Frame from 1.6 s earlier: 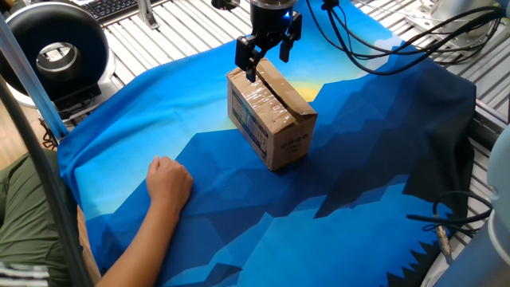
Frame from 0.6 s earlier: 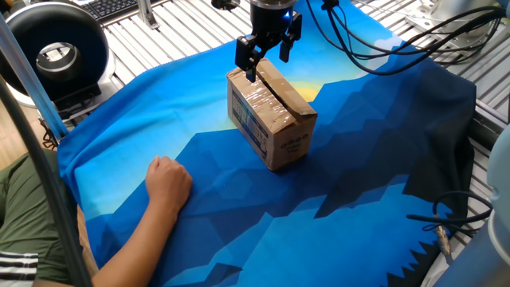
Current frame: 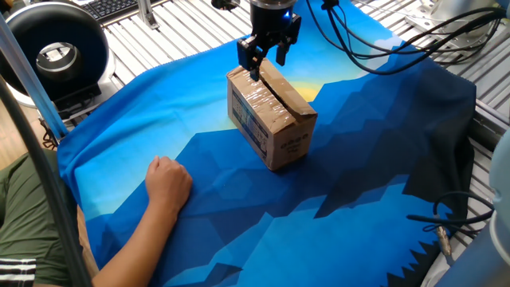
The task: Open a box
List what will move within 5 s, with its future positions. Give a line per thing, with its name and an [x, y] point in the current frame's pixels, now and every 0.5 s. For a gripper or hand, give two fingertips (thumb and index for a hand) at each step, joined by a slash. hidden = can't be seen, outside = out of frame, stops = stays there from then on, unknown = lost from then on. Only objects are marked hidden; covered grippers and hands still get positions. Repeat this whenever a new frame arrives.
human hand: [156, 157]/[166, 159] [157, 157]/[166, 159] [157, 157]/[167, 159] [157, 157]/[167, 159] [158, 157]/[167, 159] [158, 157]/[168, 159] [159, 157]/[168, 159] [159, 157]/[168, 159] [159, 156]/[169, 159] [159, 156]/[169, 159] [235, 161]/[253, 162]
gripper: [263, 74]/[263, 74] [259, 68]/[260, 68] [256, 69]/[257, 69] [252, 76]/[253, 76] [251, 83]/[251, 83] [249, 86]/[250, 86] [254, 88]/[255, 88] [262, 89]/[263, 89] [274, 84]/[275, 84] [281, 79]/[282, 79] [288, 73]/[289, 72]

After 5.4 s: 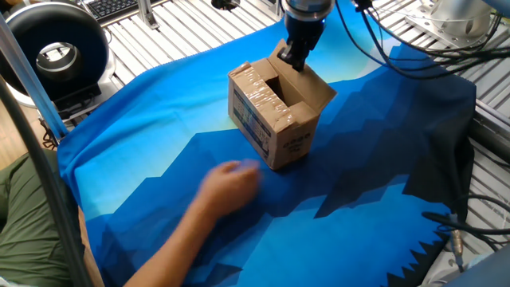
human hand: [237, 163]/[256, 165] [195, 179]/[202, 177] stops
gripper: [293, 70]/[294, 70] [295, 74]/[295, 74] [304, 67]/[304, 67] [302, 72]/[302, 71] [297, 75]/[297, 74] [295, 75]/[295, 75] [295, 75]/[296, 75] [292, 70]/[293, 70] [282, 76]/[283, 76] [288, 79]/[288, 79] [289, 86]/[289, 85]

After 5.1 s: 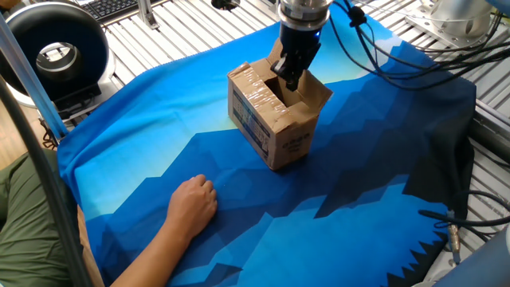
gripper: [287, 88]/[288, 88] [281, 96]/[282, 95] [273, 102]/[273, 102] [264, 101]/[265, 100] [252, 96]/[253, 96] [235, 99]/[235, 99] [227, 106]/[228, 105] [225, 110]/[225, 110] [226, 106]/[227, 106] [241, 94]/[242, 94] [256, 90]/[256, 90]

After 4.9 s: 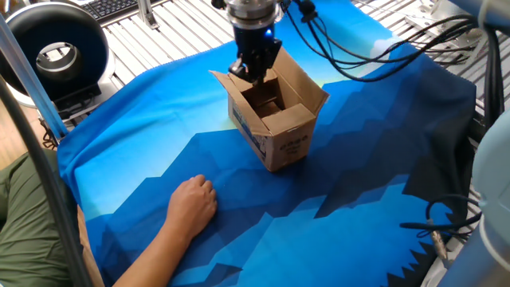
brown cardboard box: [273, 107] [273, 107] [273, 107] [274, 109] [275, 113] [275, 114] [275, 114] [278, 116] stops
human hand: [194, 179]/[201, 177] [194, 179]/[201, 177] [194, 179]/[201, 177] [195, 178]/[202, 177] [196, 176]/[205, 176] [217, 171]/[233, 171] [252, 163]/[279, 163] [260, 161]/[288, 163] stops
gripper: [255, 89]/[255, 89] [260, 102]/[260, 102] [264, 116]/[264, 116] [268, 124]/[269, 124] [273, 121]/[273, 121] [280, 116]/[280, 115] [291, 119]/[291, 118] [291, 133]/[292, 133] [293, 136]/[293, 136] [296, 135]/[296, 135] [294, 142]/[294, 142]

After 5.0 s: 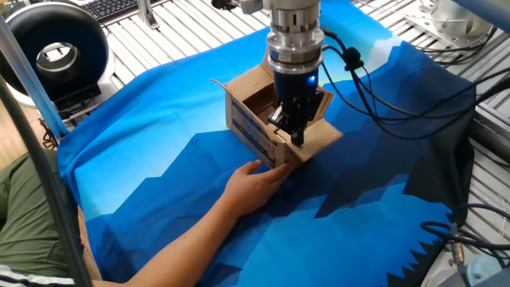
brown cardboard box: [279, 116] [277, 114] [277, 113] [277, 113] [277, 113] [274, 110] [271, 107] stops
human hand: [260, 161]/[288, 164] [260, 161]/[287, 164] [260, 161]/[287, 163] [260, 161]/[286, 163] [260, 161]/[286, 163] [258, 152]/[280, 151] [257, 141]/[273, 136] [258, 139]/[276, 134] stops
gripper: [294, 142]/[294, 141] [293, 137]/[293, 136] [281, 121]/[281, 120] [265, 112]/[265, 112] [256, 108]/[256, 107] [249, 102]/[249, 101] [243, 90]/[243, 90] [242, 80]/[242, 80] [243, 66]/[243, 66] [245, 66]/[245, 65] [241, 61]/[241, 61]

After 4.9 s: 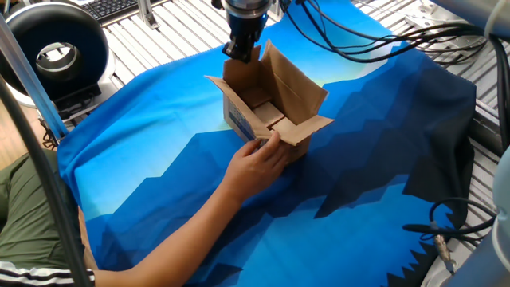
human hand: [259, 140]/[277, 133] [259, 140]/[277, 133] [259, 140]/[277, 133] [259, 140]/[277, 133] [259, 140]/[277, 133] [259, 140]/[278, 133] [259, 139]/[277, 133] [258, 138]/[277, 132] [255, 138]/[279, 132] [254, 144]/[279, 141] [258, 154]/[281, 158]
gripper: [241, 61]/[242, 61] [236, 61]/[236, 61] [225, 61]/[225, 60] [215, 60]/[216, 60] [211, 66]/[211, 66] [215, 72]/[215, 72] [217, 63]/[218, 62] [224, 47]/[224, 47] [235, 40]/[235, 40] [244, 51]/[244, 51] [251, 70]/[251, 69]

